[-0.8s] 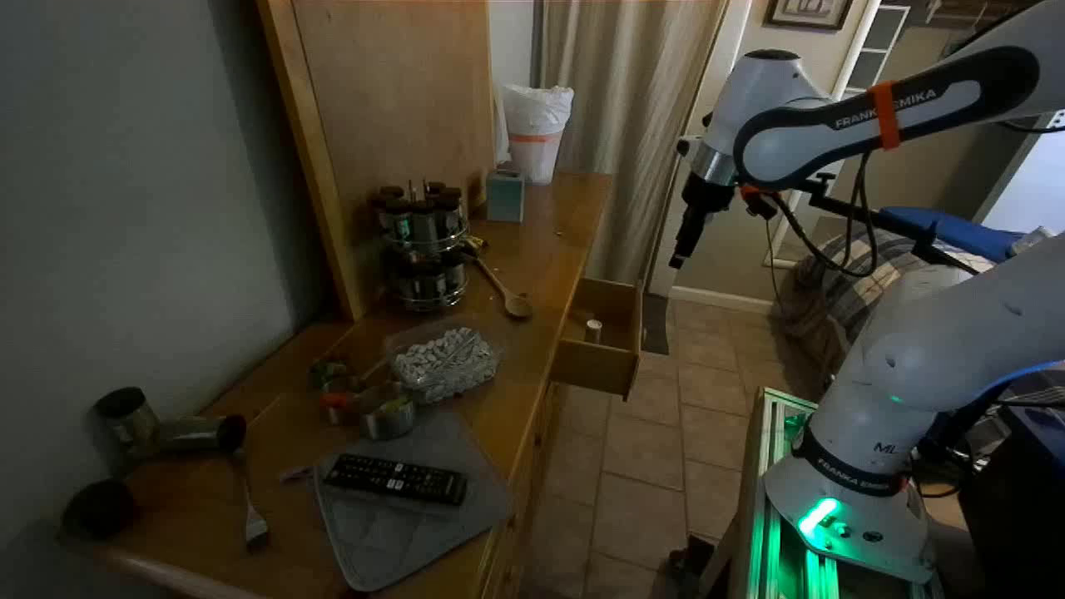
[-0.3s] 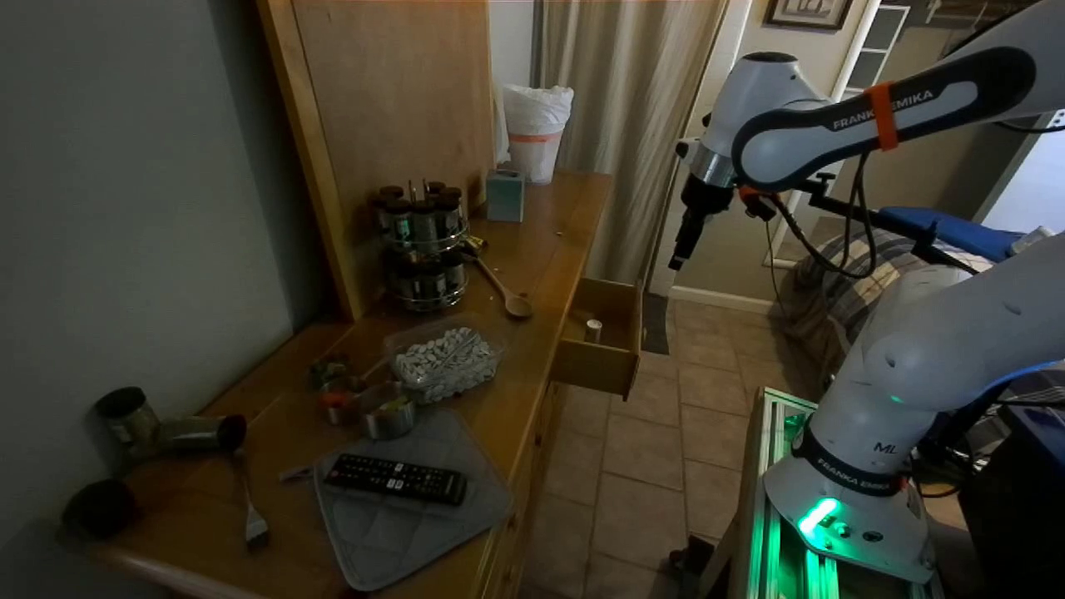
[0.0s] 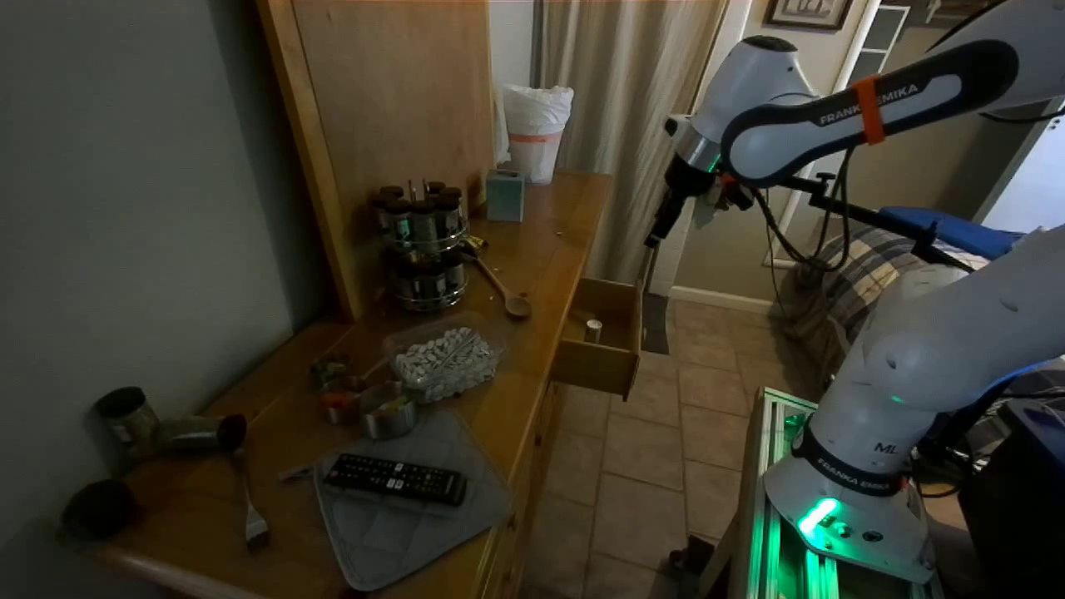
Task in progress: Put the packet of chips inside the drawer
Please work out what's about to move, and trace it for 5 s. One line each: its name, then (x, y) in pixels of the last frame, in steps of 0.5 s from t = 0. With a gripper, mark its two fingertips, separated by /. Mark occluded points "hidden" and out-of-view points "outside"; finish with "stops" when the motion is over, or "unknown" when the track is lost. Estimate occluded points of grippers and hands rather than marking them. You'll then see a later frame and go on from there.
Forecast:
gripper: (659, 218)/(649, 243) (591, 197)/(583, 225) (548, 196)/(539, 220) (524, 202)/(517, 224) (505, 216)/(497, 235) (502, 217)/(493, 234) (491, 225)/(483, 243) (478, 231)/(471, 249) (467, 247)/(464, 255) (464, 246)/(464, 246) (482, 219)/(482, 219)

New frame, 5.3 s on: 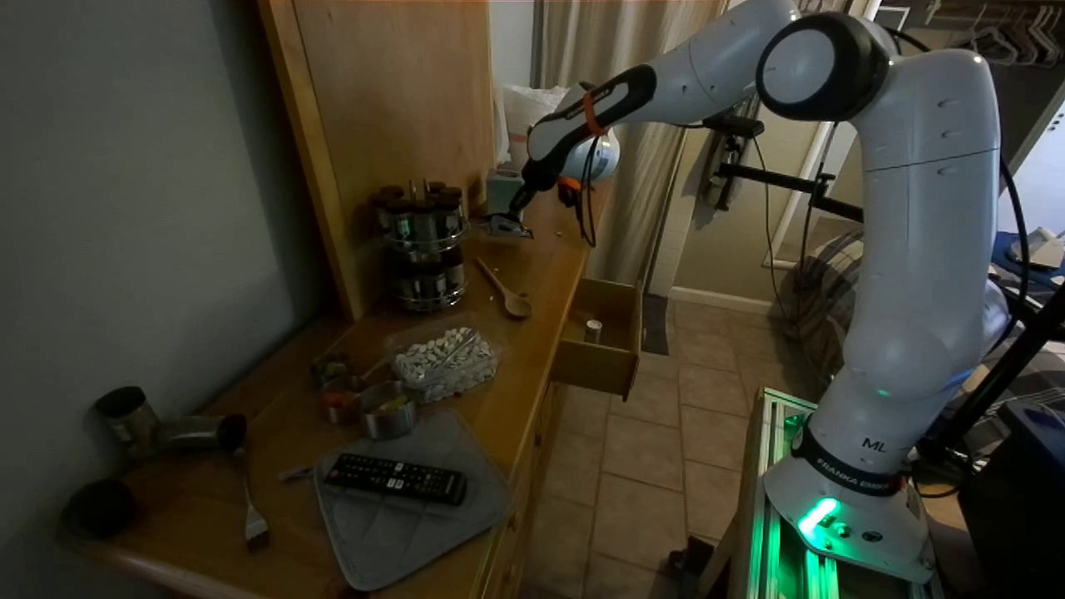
packet of chips: (504, 226) (574, 231) (600, 245) (604, 266) (611, 280) (594, 290) (594, 304) (593, 311) (592, 318) stops
gripper: (510, 218)/(510, 218) (579, 222)/(579, 222) (604, 234)/(604, 234) (604, 264)/(604, 264) (621, 273)/(621, 273) (603, 286)/(603, 286) (604, 298)/(604, 298) (601, 297)/(601, 297) (594, 280)/(586, 283) (612, 255)/(598, 264) (590, 217)/(580, 225)

